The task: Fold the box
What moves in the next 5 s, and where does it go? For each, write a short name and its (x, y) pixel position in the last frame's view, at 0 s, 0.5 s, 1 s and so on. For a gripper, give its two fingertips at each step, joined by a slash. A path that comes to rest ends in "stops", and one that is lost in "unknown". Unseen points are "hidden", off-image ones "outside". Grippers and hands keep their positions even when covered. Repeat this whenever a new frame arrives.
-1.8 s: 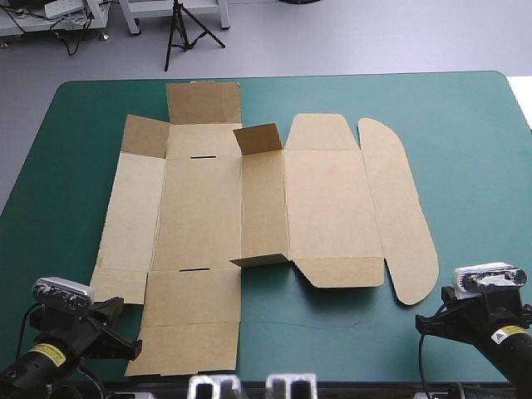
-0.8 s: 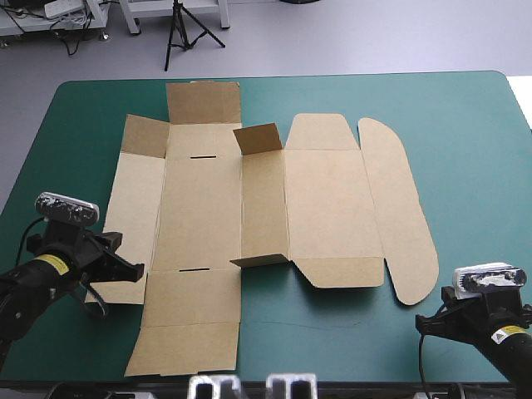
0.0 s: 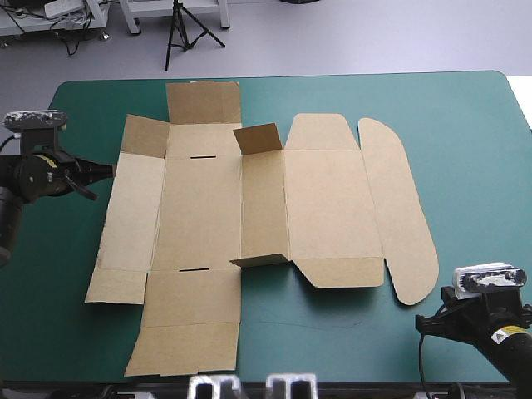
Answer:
brown cardboard box: (256, 219) (256, 219) (256, 219) (256, 219) (267, 217) (296, 209) (303, 207) (299, 203) (295, 210) (289, 237) (314, 247)
left gripper: (78, 172)/(81, 175) (74, 187)/(78, 192) (78, 202)/(78, 207) (110, 220)/(94, 225) (142, 236)/(121, 243) (177, 225)/(159, 238) (185, 220)/(175, 230) (177, 204)/(175, 207) (177, 172)/(174, 170) (221, 151)/(219, 148) (267, 142)/(266, 139)

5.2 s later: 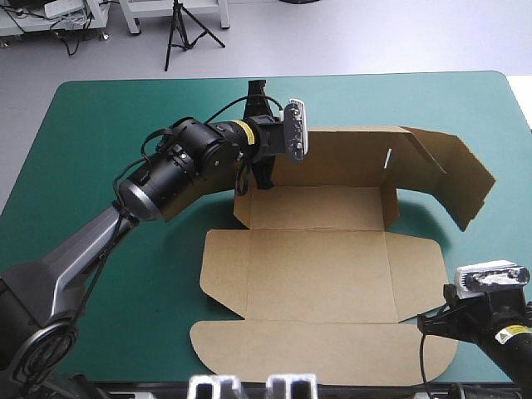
brown cardboard box: (327, 248) (316, 247) (316, 247) (317, 247) (316, 247) (314, 246) stops
left gripper: (283, 140)/(283, 136) (273, 144)/(273, 141) (280, 145)/(280, 141) stops
right gripper: (445, 287)/(450, 285) (471, 214)/(476, 211) (473, 102)/(476, 99) (443, 96)/(446, 96) (422, 118)/(426, 120) (420, 131)/(423, 133) (419, 142)/(422, 145) (415, 151)/(418, 154) (401, 173)/(403, 175) (397, 180)/(399, 184) (400, 185)/(401, 188)

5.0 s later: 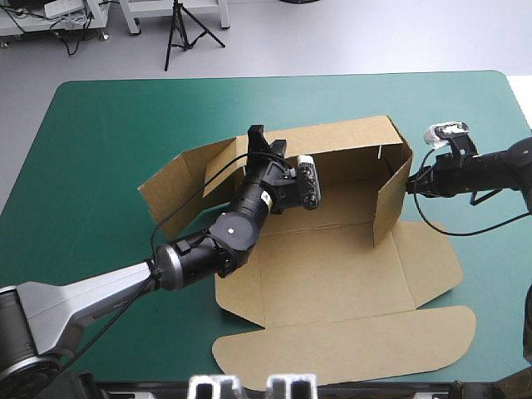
brown cardboard box: (310, 244) (309, 244) (312, 241) (315, 238) (316, 232) (306, 221) (295, 211) (295, 203) (309, 203) (307, 216) (290, 231)
left gripper: (280, 145)/(280, 140) (280, 145)/(280, 140) (281, 145)/(281, 141) (281, 145)/(281, 141) (280, 145)/(280, 140) (272, 141)/(272, 136) (266, 136)/(266, 132) (263, 133)/(263, 129) (263, 131)/(263, 126) (266, 133)/(266, 128) (274, 141)/(273, 131)
right gripper: (400, 185)/(402, 188) (396, 180)/(397, 185) (386, 179)/(388, 183) (377, 177)/(379, 182) (367, 173)/(370, 178) (357, 161)/(360, 166) (348, 153)/(351, 158) (346, 141)/(349, 146) (354, 126)/(357, 131) (350, 133)/(353, 138) (336, 147)/(339, 152)

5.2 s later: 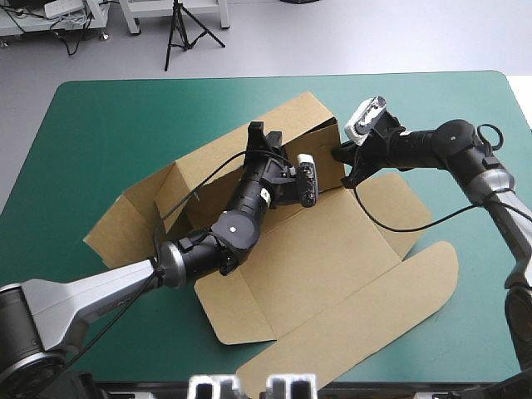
brown cardboard box: (284, 236) (285, 237) (285, 232) (292, 247) (300, 254) (303, 248) stops
left gripper: (277, 143)/(275, 132) (280, 155)/(279, 135) (288, 147)/(287, 131) (171, 135)/(172, 129) (83, 129)/(86, 130) (95, 141)/(98, 144) (111, 152)/(114, 155) (118, 159)/(120, 162) stops
right gripper: (332, 151)/(335, 156) (333, 151)/(336, 156) (344, 150)/(347, 155) (360, 170)/(363, 174) (370, 176)/(373, 180) (366, 159)/(369, 162) (372, 149)/(378, 150) (375, 152)/(386, 153) (374, 164)/(390, 164) (362, 174)/(384, 176) (362, 181)/(373, 181)

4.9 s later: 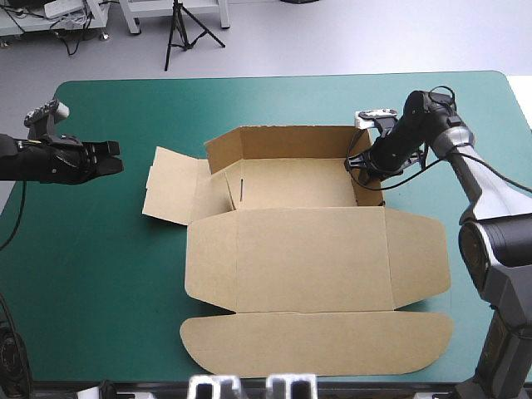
brown cardboard box: (303, 249) (303, 251) (311, 219) (312, 197) (309, 190) (331, 200) (333, 190) (343, 193) (354, 196) stops
left gripper: (122, 164)/(122, 168) (111, 154)/(112, 158) (91, 125)/(93, 129) (150, 121)/(150, 125) (173, 121)/(173, 125) (215, 122)/(215, 126) (226, 129)/(226, 133) (236, 131)/(236, 136) (246, 133)/(246, 138) (248, 137)/(248, 141) (249, 139)/(249, 143)
right gripper: (362, 181)/(375, 181) (364, 178)/(372, 178) (395, 143)/(403, 144) (415, 124)/(422, 125) (414, 119)/(421, 120) (403, 123)/(411, 124) (406, 118)/(414, 119) (410, 118)/(418, 119) stops

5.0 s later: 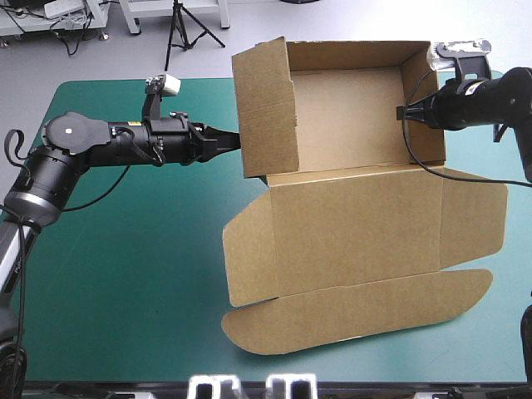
brown cardboard box: (356, 199) (358, 199) (352, 206) (340, 209) (324, 214) (306, 225) (284, 244) (273, 259) (276, 258) (276, 259) (281, 259)
left gripper: (249, 139)/(249, 143) (251, 133)/(251, 138) (252, 135)/(250, 140) (249, 133)/(245, 141) (238, 136)/(233, 143) (224, 144)/(219, 148) (208, 160)/(203, 163) (201, 179)/(196, 180) (204, 181)/(199, 182) (206, 186)/(196, 186) (209, 195)/(187, 194)
right gripper: (414, 118)/(421, 119) (415, 120)/(422, 121) (403, 125)/(411, 126) (392, 129)/(400, 130) (380, 135)/(388, 136) (365, 146)/(373, 147) (347, 166)/(354, 166) (333, 182)/(341, 182) (334, 182)/(341, 182) (327, 184)/(344, 183) (325, 184)/(346, 183)

